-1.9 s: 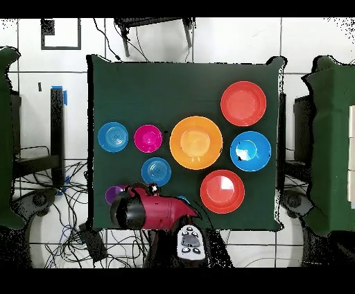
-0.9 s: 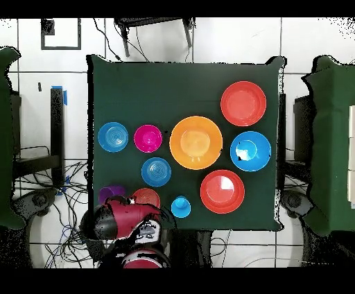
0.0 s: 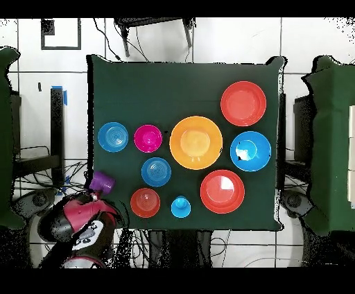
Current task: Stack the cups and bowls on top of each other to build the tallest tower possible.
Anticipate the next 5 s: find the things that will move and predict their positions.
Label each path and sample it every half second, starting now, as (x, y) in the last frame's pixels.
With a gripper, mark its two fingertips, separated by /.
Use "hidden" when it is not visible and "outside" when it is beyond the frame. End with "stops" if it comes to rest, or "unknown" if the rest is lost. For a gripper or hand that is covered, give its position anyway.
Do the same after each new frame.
purple cup: (102, 183) (106, 175) (108, 171) hidden hidden hidden (104, 177) stops
gripper: (89, 193)/(99, 192) (95, 183)/(106, 182) (97, 175)/(107, 174) (99, 169)/(109, 169) (109, 160)/(120, 161) (123, 159)/(135, 161) (154, 161)/(166, 165) (192, 183)/(203, 188) (209, 209)/(221, 213) (201, 221)/(212, 222) (191, 228)/(202, 227)

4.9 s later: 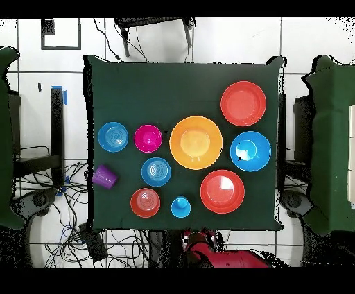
gripper: (191, 227)/(203, 227) (183, 236)/(194, 235) (180, 238)/(191, 237) (181, 240)/(191, 239) (186, 235)/(196, 234) (185, 234)/(195, 233) (184, 233)/(194, 232) (185, 227)/(195, 226) (186, 219)/(196, 218) (186, 218)/(196, 216) (183, 223)/(193, 221)

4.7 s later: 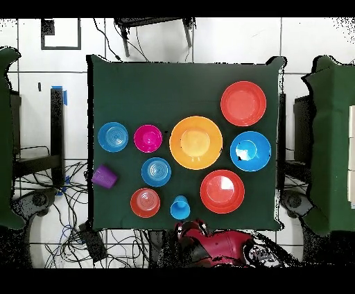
light blue cup: (180, 208) (180, 209) (184, 201) (185, 190) (186, 180) (190, 174) (195, 173) (193, 172) (191, 171) (188, 164) (181, 148)
large orange bowl: (196, 143) (196, 143) (196, 143) (196, 143) (196, 143) (197, 139) (199, 137) (200, 137) (200, 136) (202, 131) (209, 125)
gripper: (185, 219)/(195, 218) (182, 222)/(192, 221) (182, 213)/(192, 212) (180, 198)/(191, 197) (180, 190)/(190, 188) (184, 183)/(194, 182) (189, 181)/(199, 181) (192, 179)/(202, 178) (191, 170)/(202, 169) (191, 158)/(201, 157) (193, 145)/(196, 144)

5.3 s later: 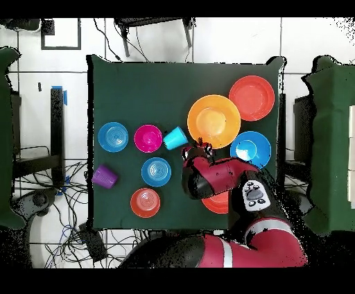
gripper: (197, 139)/(198, 139) (203, 141)/(204, 140) (203, 139)/(204, 139) (201, 139)/(206, 138) (198, 141)/(208, 139) (198, 139)/(209, 138) (184, 140)/(195, 138) (147, 139)/(157, 135) (120, 140)/(130, 136) (123, 141)/(134, 139) (129, 143)/(139, 141)

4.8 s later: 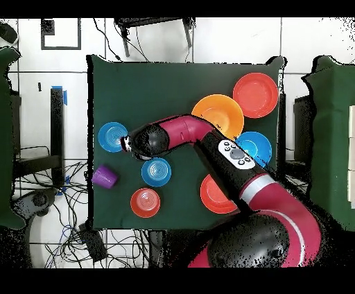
large orange bowl: (217, 121) (217, 121) (217, 121) (217, 121) (217, 121) (217, 121) (217, 121) (217, 121) (217, 121) (220, 123) (223, 126)
gripper: (128, 142)/(138, 140) (132, 144)/(142, 142) (135, 148)/(145, 146) (141, 138)/(151, 135) (146, 125)/(155, 122) (150, 121)/(159, 117) (159, 116)/(168, 112) (165, 109)/(173, 105) (171, 113)/(178, 107) (183, 117)/(191, 112) (187, 119)/(195, 115)

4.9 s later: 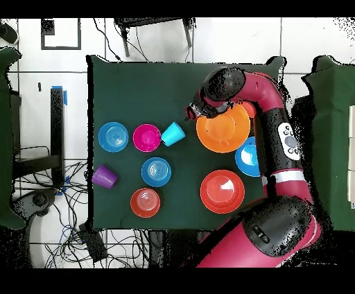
gripper: (188, 119)/(195, 114) (187, 120)/(194, 116) (185, 123)/(192, 119) (183, 129)/(190, 124) (183, 132)/(190, 127) (182, 142)/(188, 137) (173, 148)/(179, 143) (167, 152)/(173, 147) (171, 150)/(177, 144) (174, 144)/(181, 138) (171, 140)/(178, 134)

